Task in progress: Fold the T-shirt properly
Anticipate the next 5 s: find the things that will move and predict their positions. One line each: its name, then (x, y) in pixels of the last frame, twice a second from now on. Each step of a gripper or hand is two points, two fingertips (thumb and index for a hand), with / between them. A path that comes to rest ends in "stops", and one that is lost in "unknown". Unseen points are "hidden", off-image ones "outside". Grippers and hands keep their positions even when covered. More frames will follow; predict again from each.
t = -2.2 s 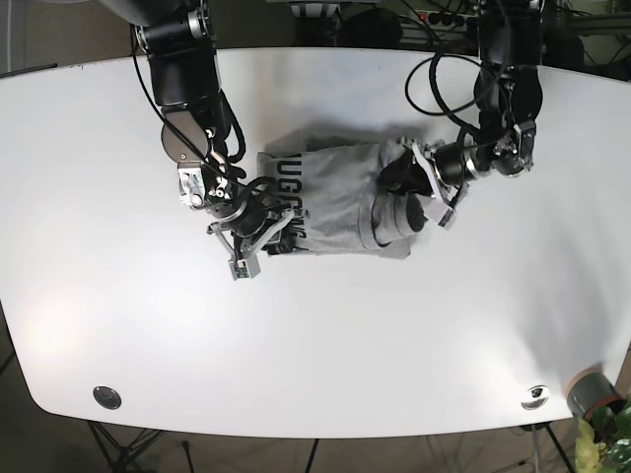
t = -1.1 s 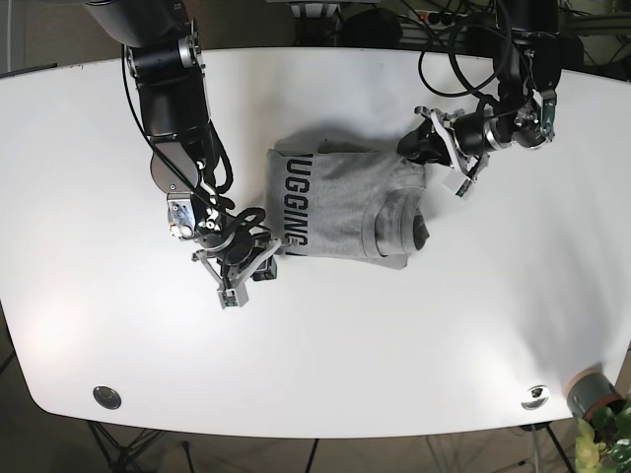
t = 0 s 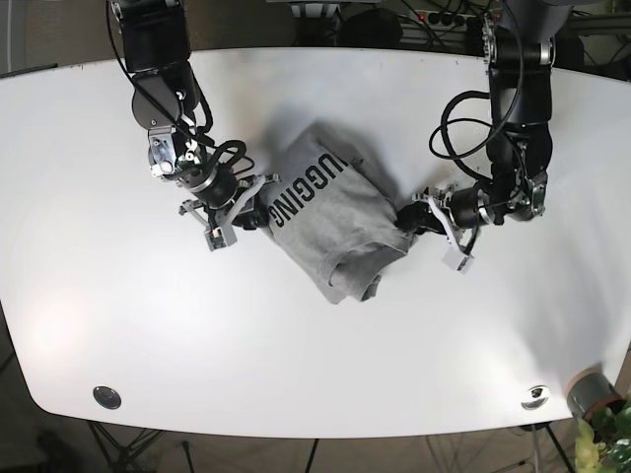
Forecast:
grey T-shirt with black lettering: (337, 213) (347, 205) (365, 200) (366, 200) (371, 200) (387, 200) (403, 200) (488, 195) (577, 182) (611, 163) (610, 163)
robot's left gripper: (410, 230)/(404, 228) (415, 246)/(408, 243) (430, 268)/(423, 263) (421, 274)/(392, 261) (362, 273)/(329, 261) (372, 233)/(341, 224) (404, 216)/(375, 205) (506, 206)/(482, 196) (596, 185)/(574, 179) (628, 178)/(606, 172) outside/(618, 212)
robot's right gripper: (262, 226)/(255, 228) (292, 190)/(285, 192) (333, 166)/(326, 170) (274, 217)/(267, 218) (253, 221)/(246, 223) (253, 221)/(245, 223) (253, 223)/(246, 224) (252, 223)/(245, 225) (253, 222)/(245, 224) (255, 220)/(248, 222) (233, 207)/(225, 208)

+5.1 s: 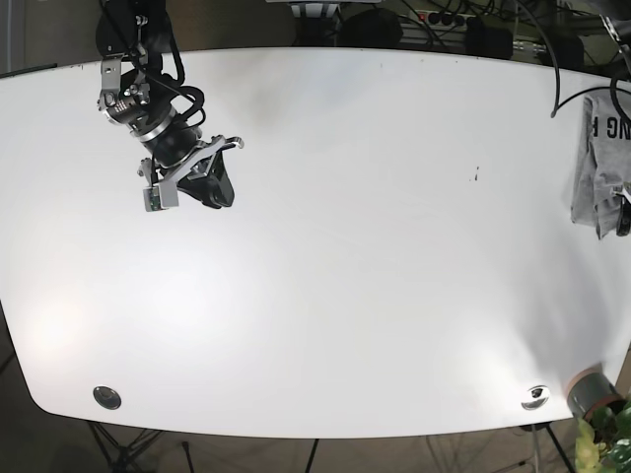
camouflage T-shirt: hidden (143, 276) (218, 270) (237, 268) stops
robot's left gripper: outside/(614, 218) (556, 226)/(526, 215) (490, 182)/(458, 169) (487, 170)/(456, 158) (487, 171)/(455, 160) (486, 171)/(455, 161) (486, 172)/(455, 162) (486, 200)/(454, 189) (469, 212)/(437, 200) (468, 211)/(437, 200) (467, 207)/(437, 196)
robot's right gripper: (228, 204)/(220, 205) (200, 194)/(192, 196) (200, 161)/(192, 163) (209, 161)/(200, 163) (214, 187)/(186, 191) (216, 210)/(188, 215) (213, 231)/(185, 235) (169, 259)/(143, 256) (150, 292)/(114, 282) (145, 316)/(109, 303) (159, 310)/(126, 299)

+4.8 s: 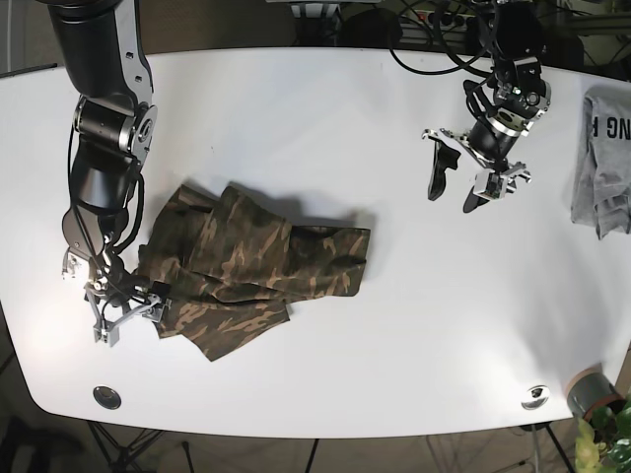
grey T-shirt with black lettering: (609, 163) (609, 163) (609, 163) (609, 163) (609, 163) (609, 163) (609, 163) (609, 163) (609, 163) (608, 163) (573, 200)
camouflage T-shirt: (237, 268) (236, 268) (238, 265) (240, 270) (216, 301) (152, 350) (135, 377) (200, 374) (224, 342) (213, 294) (213, 261)
human hand: outside outside outside outside outside outside outside outside (545, 333)/(554, 311) (569, 268)/(575, 245) (548, 269)/(541, 249)
robot's left gripper: (467, 207)/(437, 196) (467, 212)/(437, 201) (468, 212)/(438, 201) (469, 221)/(439, 210) (442, 224)/(412, 210) (427, 236)/(396, 221) (408, 246)/(377, 230) (391, 248)/(360, 230) (391, 248)/(360, 230) (422, 253)/(391, 237) (489, 265)/(456, 256)
robot's right gripper: (161, 314)/(125, 302) (152, 300)/(134, 294) (157, 287)/(142, 282) (159, 287)/(155, 287) (186, 366)/(181, 367) outside outside outside outside (205, 397)/(199, 399) (274, 270)/(269, 272)

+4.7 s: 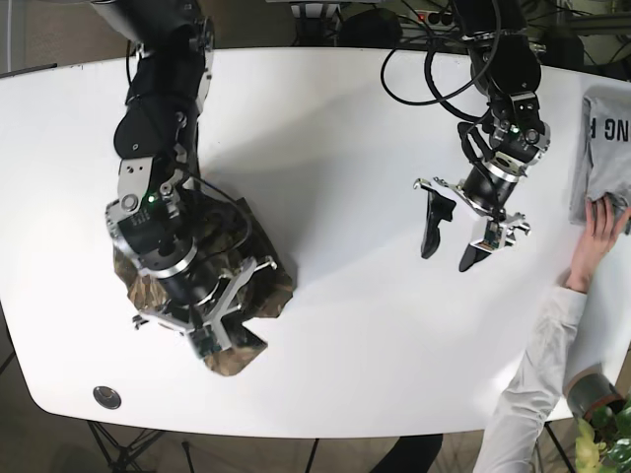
grey T-shirt with black lettering: (607, 164) (535, 260) (426, 451) hidden hidden hidden hidden hidden hidden hidden hidden
camouflage T-shirt: (209, 276) (222, 249) (255, 218) (268, 207) stops
human hand: (586, 225)/(589, 200) (535, 284)/(525, 265) outside outside outside outside outside outside outside outside outside
robot's left gripper: (458, 265)/(425, 253) (501, 261)/(469, 254) (513, 254)/(481, 248) (498, 241)/(466, 231) (460, 219)/(430, 205) (437, 207)/(408, 191) (496, 213)/(467, 198) (518, 207)/(490, 194) stops
robot's right gripper: (231, 352)/(226, 354) (317, 222)/(313, 224) (363, 160)/(342, 173) (335, 191)/(301, 204) (243, 266)/(208, 272) (243, 247)/(209, 254) (339, 168)/(312, 195) (349, 132)/(331, 165) (345, 128)/(332, 162) (329, 142)/(316, 175) (323, 156)/(317, 170)

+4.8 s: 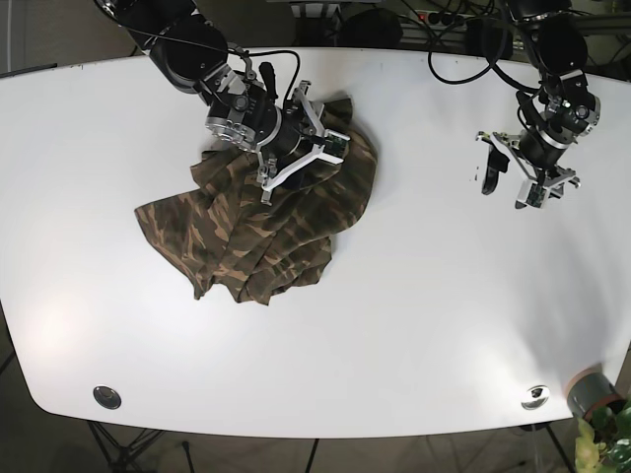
camouflage T-shirt: (270, 205) (271, 207) (287, 232) (319, 288) (324, 323) (302, 334) (289, 331) (287, 330) (286, 330) (298, 334) (318, 341)
robot's left gripper: (517, 206)/(489, 193) (517, 206)/(489, 194) (512, 223)/(483, 211) (503, 218)/(472, 207) (464, 200)/(434, 185) (426, 207)/(389, 180) (427, 219)/(390, 202) (404, 220)/(368, 203) (375, 223)/(342, 206) (380, 212)/(379, 212) (471, 285)/(470, 285)
robot's right gripper: (323, 149)/(311, 182) (338, 165)/(337, 167) (332, 312)/(330, 314) outside outside outside outside outside outside outside outside

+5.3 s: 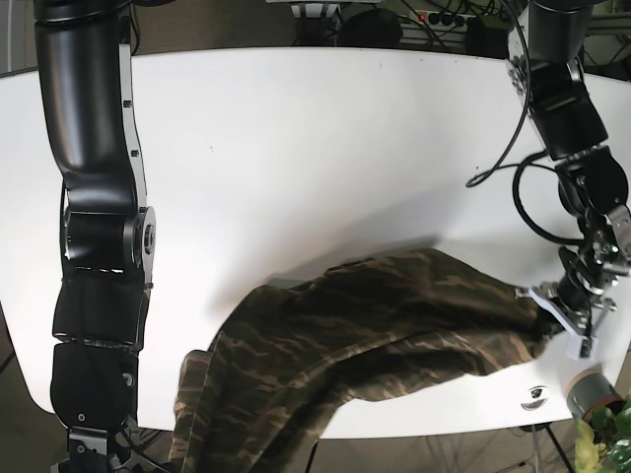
camouflage T-shirt: (330, 345) (385, 392) (360, 396) (352, 345) (345, 294) (343, 252) (349, 234) (355, 228) (360, 222) stops
robot's left gripper: (536, 335)/(535, 335) outside (626, 374)/(625, 374) (605, 308)/(604, 308) (566, 231)/(566, 230) (578, 191)/(577, 191) (580, 174)/(579, 174) (589, 173)/(588, 173) stops
robot's right gripper: outside outside outside (98, 391)/(96, 391) (113, 262)/(111, 261) (115, 211)/(113, 210) (123, 176)/(121, 176) (134, 172)/(104, 167) (163, 211)/(129, 210) (174, 233)/(124, 233) (210, 259)/(160, 266)

